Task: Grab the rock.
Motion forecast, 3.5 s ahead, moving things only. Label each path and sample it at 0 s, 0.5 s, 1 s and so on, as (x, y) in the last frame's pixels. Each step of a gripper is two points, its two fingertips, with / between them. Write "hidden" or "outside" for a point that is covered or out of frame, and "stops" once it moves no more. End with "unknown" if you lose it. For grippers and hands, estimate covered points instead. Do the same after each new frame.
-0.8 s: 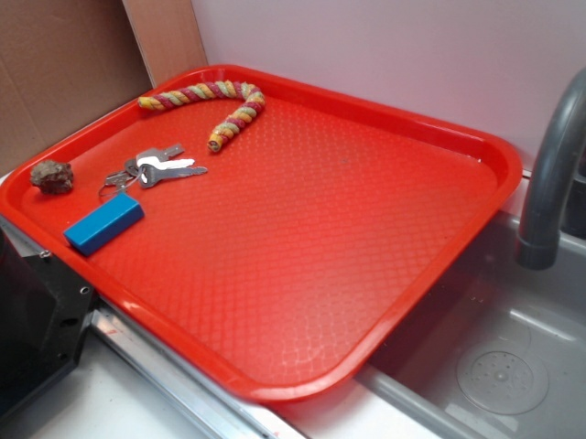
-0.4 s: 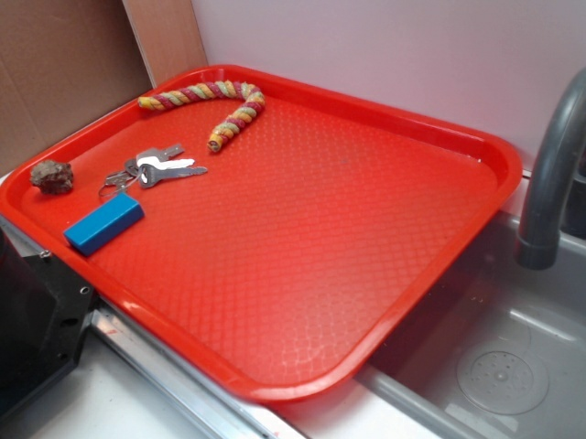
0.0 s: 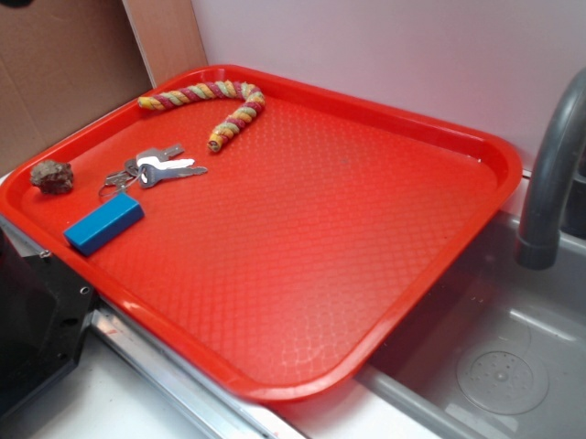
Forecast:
brown rock: (52, 177) (52, 177) (52, 177) (52, 177) (52, 177) (51, 177) (51, 138) (75, 58)
robot's right gripper: outside/(27, 1) (3, 40)/(37, 62) (24, 85)/(53, 112) (34, 126)/(59, 158) (45, 158)/(66, 190) (52, 167)/(67, 188) (49, 153)/(69, 174) (75, 47)/(107, 58)

